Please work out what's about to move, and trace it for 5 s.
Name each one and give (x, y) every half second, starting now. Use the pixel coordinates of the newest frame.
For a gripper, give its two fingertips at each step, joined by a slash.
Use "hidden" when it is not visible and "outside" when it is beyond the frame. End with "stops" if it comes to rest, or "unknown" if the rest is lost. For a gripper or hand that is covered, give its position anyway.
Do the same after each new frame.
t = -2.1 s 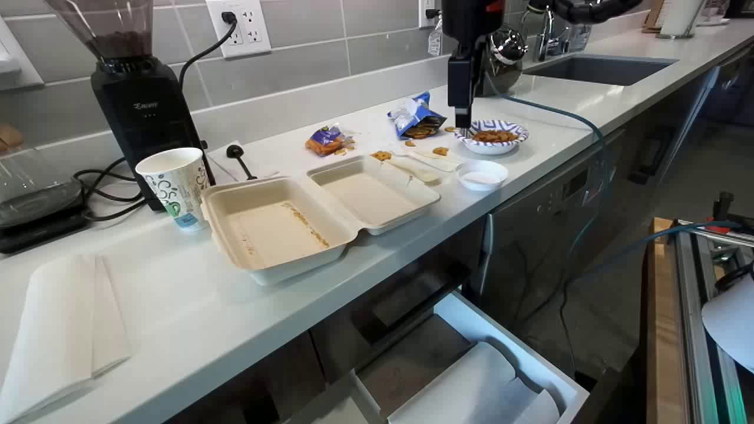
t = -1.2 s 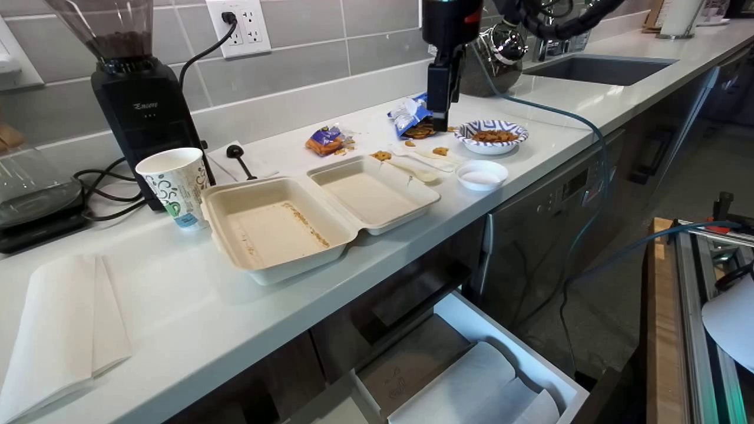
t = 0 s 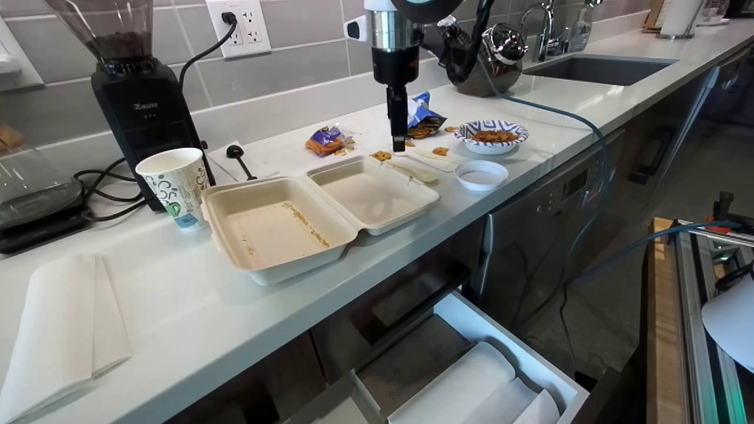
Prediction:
gripper: (396, 127)/(399, 150) (393, 130)/(399, 151) (385, 134)/(393, 154) (379, 140)/(387, 160) (361, 143)/(370, 163) (354, 140)/(363, 160) (365, 134)/(374, 152) (369, 136)/(377, 152) (374, 142)/(381, 158) (380, 147)/(386, 164) (386, 145)/(391, 162)

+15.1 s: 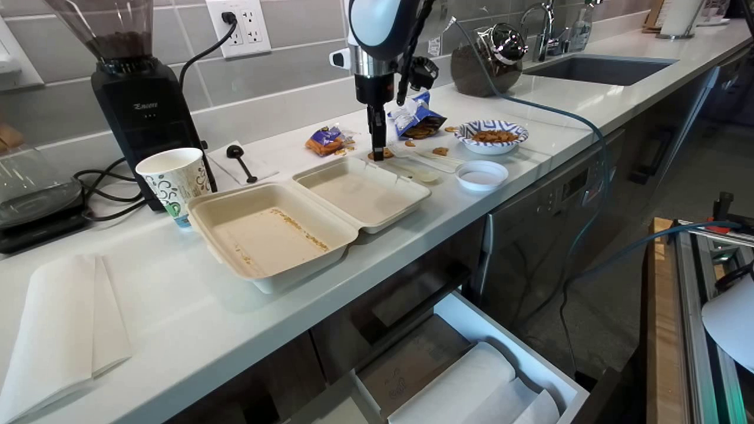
orange chip: (381, 155) (381, 155) (377, 156) (374, 157) (369, 158) stops
gripper: (377, 149)/(379, 159) (377, 149)/(379, 159) (377, 149)/(379, 159) (369, 152)/(372, 162) (361, 155)/(363, 165) (352, 155)/(355, 166) (349, 154)/(351, 164) (350, 153)/(350, 163) (373, 113)/(373, 131) (380, 110)/(380, 129) (373, 112)/(369, 132)

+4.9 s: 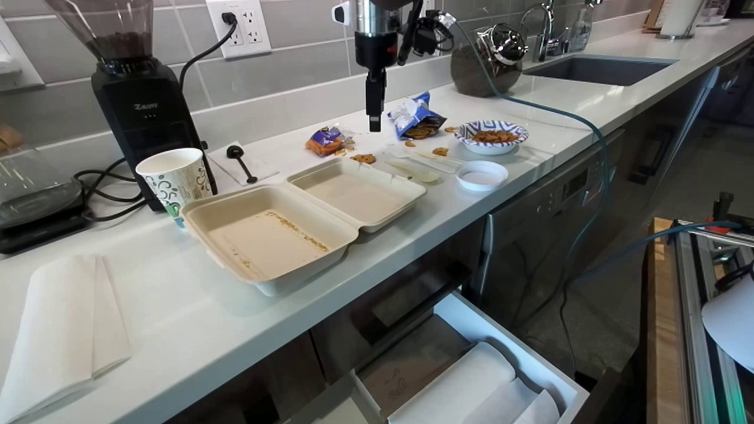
gripper: (378, 111)/(376, 130) (368, 113)/(363, 133) (368, 113)/(364, 133) (368, 113)/(364, 133) (367, 111)/(362, 131) (368, 116)/(365, 135) (367, 126)/(366, 146) (365, 135)/(364, 155) (362, 140)/(362, 161) stops

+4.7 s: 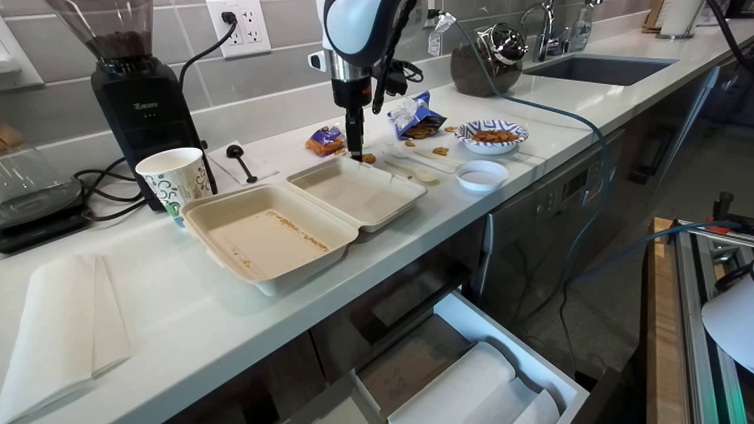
gripper: (359, 144)/(358, 162) (364, 146)/(364, 163) (366, 147)/(366, 163) (366, 149)/(366, 162) (365, 151)/(365, 161) (365, 151)/(365, 160) (365, 151)/(365, 160) (365, 151)/(365, 160) (364, 145)/(364, 155) (364, 140)/(364, 150) (371, 139)/(371, 149)

